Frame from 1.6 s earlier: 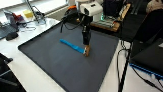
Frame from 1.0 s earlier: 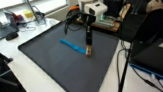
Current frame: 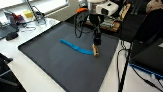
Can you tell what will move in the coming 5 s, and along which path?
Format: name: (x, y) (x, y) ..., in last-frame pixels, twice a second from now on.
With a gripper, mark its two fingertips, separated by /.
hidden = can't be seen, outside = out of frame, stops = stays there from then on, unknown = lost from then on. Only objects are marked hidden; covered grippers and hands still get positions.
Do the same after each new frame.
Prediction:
wooden roller: (96, 48) (96, 44) (97, 41) (96, 39) (91, 41) (86, 42) (83, 42) (83, 41) (83, 40) (84, 41) (84, 43)
gripper: (97, 40)/(95, 36) (100, 40)/(99, 36) (94, 38)/(94, 34) (89, 28)/(91, 24) (79, 29)/(84, 26) (78, 30)/(83, 28) (77, 31)/(82, 28) (78, 29)/(85, 27) (77, 27)/(85, 26) (80, 28)/(87, 28) (80, 31)/(87, 30)

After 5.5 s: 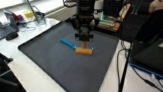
wooden roller: (84, 47) (83, 47) (81, 47) (82, 50) (82, 51) (76, 50) (71, 48) (66, 46) (62, 43) (60, 40) (58, 37)
gripper: (80, 36)/(87, 36) (80, 36)/(87, 38) (78, 37)/(84, 39) (78, 40)/(85, 43) (78, 41)/(84, 44) (71, 40)/(77, 42) (64, 38)/(69, 40) (58, 36)/(62, 38) (54, 33)/(57, 34) (51, 29)/(54, 30) (50, 26)/(53, 26)

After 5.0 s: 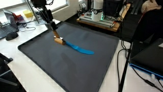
wooden roller: (58, 37) (57, 39) (56, 38) (53, 34) (54, 30) (58, 28) (65, 30) (71, 31) (76, 33) (77, 34) (79, 36)
gripper: (50, 26)/(53, 26) (50, 28)/(53, 28) (49, 27)/(51, 28) (47, 24)/(48, 24) (49, 19)/(51, 18) (53, 15)/(57, 15) (59, 16)/(65, 15) (67, 17)/(73, 16) (72, 19)/(79, 18) (75, 20)/(82, 20) (73, 22)/(79, 24)

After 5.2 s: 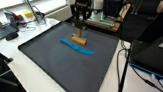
wooden roller: (79, 36) (86, 40) (86, 41) (87, 41) (88, 40) (82, 38) (76, 36) (71, 34) (70, 31) (71, 30) (73, 33)
gripper: (77, 23)/(83, 25) (86, 27)/(92, 30) (85, 27)/(91, 30) (88, 26)/(95, 30) (94, 28)/(100, 32) (87, 30)/(93, 34) (72, 28)/(79, 30) (65, 18)/(72, 19) (65, 14)/(71, 14) (65, 16)/(72, 15) (68, 22)/(74, 21)

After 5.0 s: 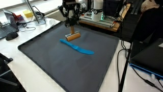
wooden roller: (73, 33) (73, 36) (71, 37) (71, 39) (72, 40) (73, 41) (74, 42) (74, 42) (75, 42) (76, 43) (77, 43)
gripper: (68, 22)/(74, 21) (68, 26)/(73, 24) (66, 29)/(71, 27) (67, 32)/(71, 30) (68, 33)/(72, 31) (69, 34)/(73, 31) (70, 35)/(74, 32) (71, 35)/(75, 32) (73, 36)/(76, 33) (74, 36)/(77, 33) (74, 36)/(78, 33)

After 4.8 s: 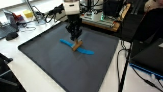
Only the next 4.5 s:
wooden roller: (77, 43) (78, 43) (79, 43) (81, 44) (89, 47) (95, 50) (93, 48) (87, 43) (76, 39) (72, 39)
gripper: (74, 36)/(78, 33) (75, 36)/(78, 33) (76, 37)/(79, 33) (78, 37)/(81, 34) (87, 40)/(90, 36) (93, 43)/(96, 39) (89, 41)/(92, 37) (78, 30)/(84, 27) (67, 27)/(74, 25) (65, 27)/(71, 26)

